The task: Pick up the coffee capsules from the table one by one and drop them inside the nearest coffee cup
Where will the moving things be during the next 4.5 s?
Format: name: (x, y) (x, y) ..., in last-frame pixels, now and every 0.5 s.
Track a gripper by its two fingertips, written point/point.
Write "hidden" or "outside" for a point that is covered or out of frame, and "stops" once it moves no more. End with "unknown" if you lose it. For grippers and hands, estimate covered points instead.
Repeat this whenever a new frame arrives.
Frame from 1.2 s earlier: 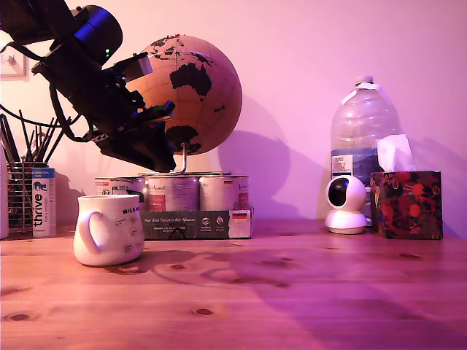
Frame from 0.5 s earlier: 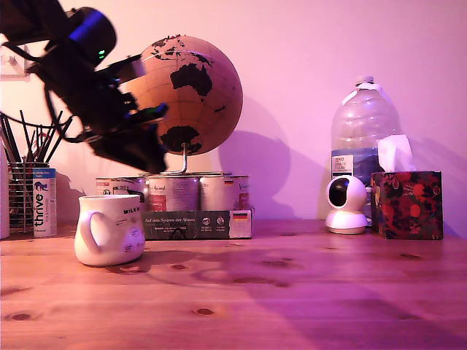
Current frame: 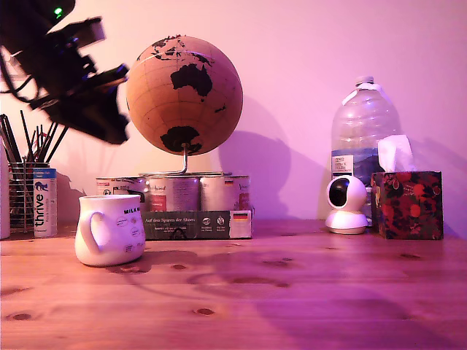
dark coffee capsule: (118, 127) (105, 142) (106, 144) (105, 150) (109, 165) (112, 173) (112, 173) hidden hidden hidden
gripper: (114, 142)/(126, 140) (95, 160)/(108, 157) (101, 159)/(114, 158) (92, 166)/(105, 166) (98, 179)/(111, 178) (103, 188)/(116, 188) (102, 187)/(121, 186) (105, 178)/(121, 176) (104, 110)/(104, 110) (66, 114)/(67, 113)

